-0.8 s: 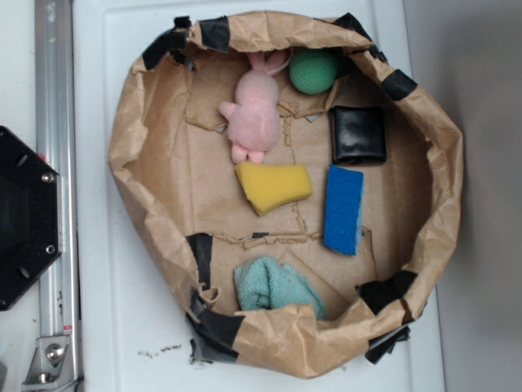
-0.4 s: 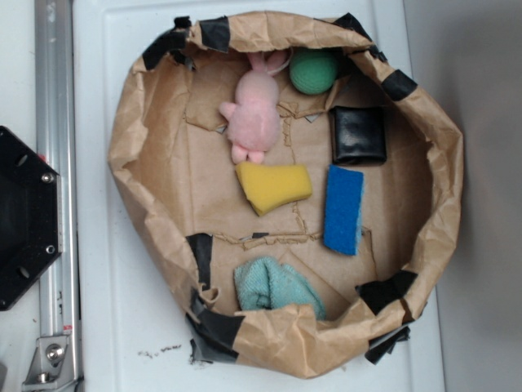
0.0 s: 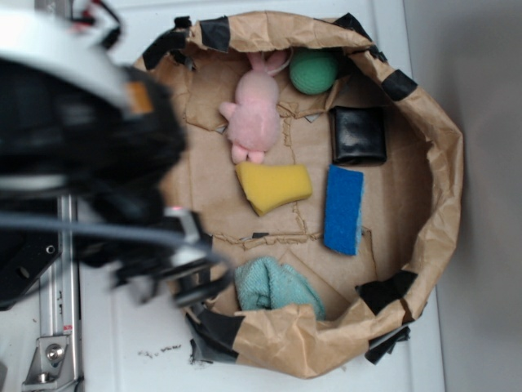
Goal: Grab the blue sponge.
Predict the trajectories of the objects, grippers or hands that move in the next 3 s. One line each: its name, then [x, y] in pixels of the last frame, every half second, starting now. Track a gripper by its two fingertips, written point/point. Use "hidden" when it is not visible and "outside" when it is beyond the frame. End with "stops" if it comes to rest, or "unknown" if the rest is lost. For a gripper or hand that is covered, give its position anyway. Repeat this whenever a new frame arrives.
blue sponge: [343, 210] [343, 210] [343, 210] hidden hidden hidden [315, 191]
yellow sponge: [272, 186] [272, 186] [272, 186] [259, 193] [245, 200] stops
black robot gripper: [122, 192]/[170, 163] [228, 162]/[284, 136] [304, 142]/[365, 118] [299, 170]/[362, 149] [285, 198]/[345, 182] [290, 193]/[341, 181] [296, 188]/[336, 180]

